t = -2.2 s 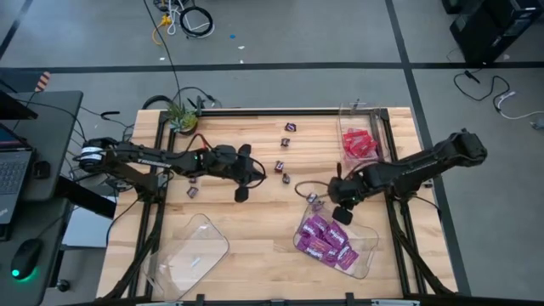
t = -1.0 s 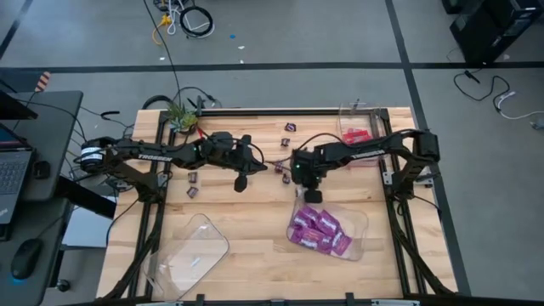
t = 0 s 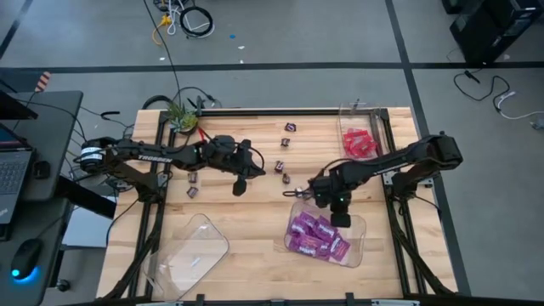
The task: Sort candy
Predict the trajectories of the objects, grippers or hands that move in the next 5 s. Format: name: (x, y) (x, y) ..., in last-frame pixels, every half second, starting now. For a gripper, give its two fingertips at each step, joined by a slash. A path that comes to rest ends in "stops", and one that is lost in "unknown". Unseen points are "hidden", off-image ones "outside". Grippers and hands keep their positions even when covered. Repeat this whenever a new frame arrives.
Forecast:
silver wrapped candy: (299, 192) (299, 192) (290, 190) stops
brown wrapped candy: (279, 167) (279, 167) (279, 167) hidden hidden hidden hidden (259, 161) stops
robot's left gripper: (265, 173)/(265, 173) (267, 171)/(267, 172) (266, 171)/(266, 171) (273, 177)/(273, 177) (297, 180)/(297, 180) (294, 172)/(294, 172) (276, 168)/(276, 168) (255, 169)/(255, 169) (254, 173)/(254, 173) stops
robot's right gripper: (336, 215)/(336, 215) (308, 193)/(308, 193) (301, 193)/(301, 193) (303, 174)/(303, 174) (320, 164)/(320, 164) (322, 165)/(322, 165) (328, 171)/(328, 171) (313, 191)/(313, 188) (298, 203)/(298, 193) (297, 200)/(297, 198) (299, 211)/(297, 204)

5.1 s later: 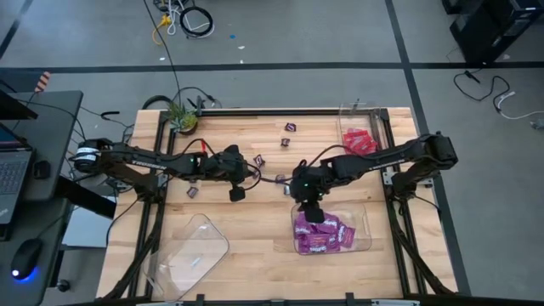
clear container of purple candy: (331, 228) (318, 219) (326, 205) (329, 198) (326, 190) (325, 177) (324, 164) (322, 150) (322, 150) (322, 149) (321, 143)
robot's right gripper: (298, 211)/(297, 204) (298, 187)/(298, 187) (324, 173)/(324, 173) (325, 162)/(328, 158) (308, 169)/(309, 165) (314, 153)/(314, 153) (319, 135)/(319, 135) (323, 115)/(323, 115) (315, 169)/(315, 168) (311, 174)/(311, 174) (307, 186)/(307, 186)

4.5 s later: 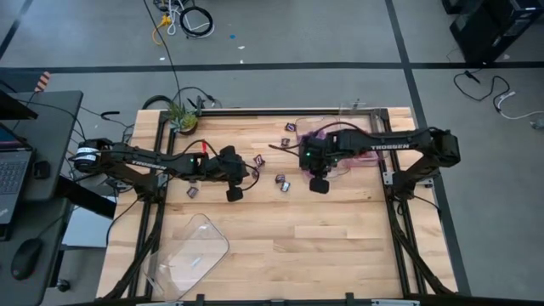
clear container of purple candy: (322, 150) (321, 144) (320, 138) (319, 133) stops
robot's left gripper: (249, 174)/(249, 174) (249, 174)/(249, 174) (249, 174)/(249, 174) (248, 174)/(248, 174) (253, 174)/(253, 174) (254, 176)/(256, 183) (253, 164)/(258, 173) (255, 168)/(260, 177) (257, 176)/(258, 177) (252, 184)/(252, 185) (223, 219)/(223, 220)
robot's right gripper: (311, 174)/(311, 174) (306, 185)/(306, 185) (308, 169)/(308, 169) (310, 160)/(310, 160) (287, 166)/(288, 161) (295, 186)/(297, 176) (299, 198)/(304, 187) (300, 202)/(304, 190) stops

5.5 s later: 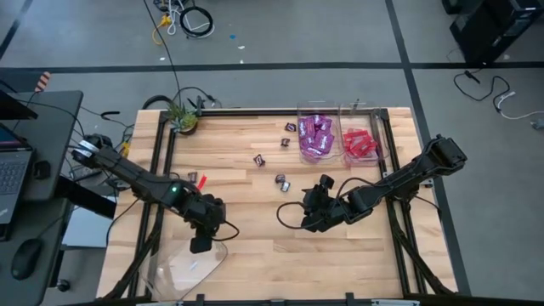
clear plastic container: (184, 263) (187, 259) (208, 233) (214, 217) stops
robot's left gripper: (212, 236)/(212, 237) (214, 236)/(214, 237) (229, 200)/(229, 201) (229, 189)/(231, 193) (229, 205)/(229, 212) (218, 207)/(218, 207) (190, 191)/(191, 191) (188, 186)/(193, 193) (191, 190)/(197, 195) (192, 191)/(196, 195) (196, 184)/(196, 184)

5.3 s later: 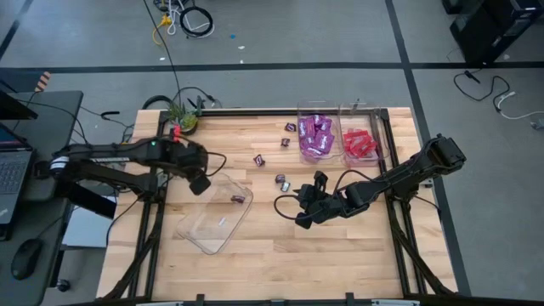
silver wrapped candy: (285, 187) (285, 187) (285, 187) (285, 187) (285, 187) (285, 187) (285, 187) (284, 187) (279, 187) (274, 188) (271, 187)
robot's left gripper: (200, 172)/(201, 172) (216, 181)/(216, 181) (226, 194)/(226, 194) (228, 193)/(227, 195) (228, 190)/(226, 195) (228, 182)/(228, 182) (231, 181)/(231, 181) stops
robot's right gripper: (292, 195)/(294, 192) (292, 195)/(294, 192) (293, 196)/(294, 193) (293, 196)/(294, 193) (293, 196)/(294, 193) (291, 194)/(293, 191) (283, 195)/(286, 187) (281, 195)/(286, 185) (284, 193)/(284, 193) (276, 195)/(278, 192) (272, 194)/(276, 188)

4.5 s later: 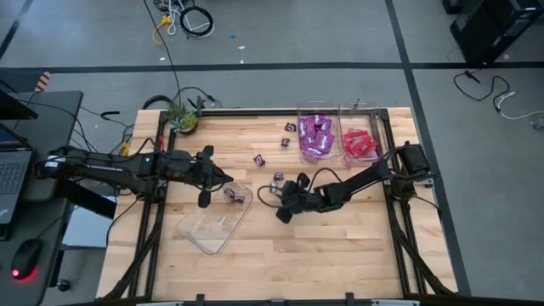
silver wrapped candy: (274, 188) (271, 187) (269, 186) (269, 186) (266, 186) (261, 190) (262, 193) (263, 194) (263, 195) (261, 195) (251, 191)
robot's left gripper: (233, 180)/(233, 180) (233, 180)/(233, 180) (233, 181)/(233, 181) (234, 182)/(234, 182) (237, 184)/(237, 184) (246, 191)/(246, 195) (257, 186)/(258, 196) (261, 190)/(262, 197) (262, 193)/(262, 195) (262, 193)/(262, 193) (246, 188)/(246, 188)
robot's right gripper: (276, 195)/(278, 191) (272, 193)/(276, 188) (273, 190)/(274, 189) (267, 191)/(274, 183) (268, 189)/(269, 188) (264, 193)/(264, 193) (266, 196)/(266, 196) (266, 196)/(266, 196) (266, 197)/(266, 197) (266, 194)/(267, 191) (270, 189)/(275, 179)

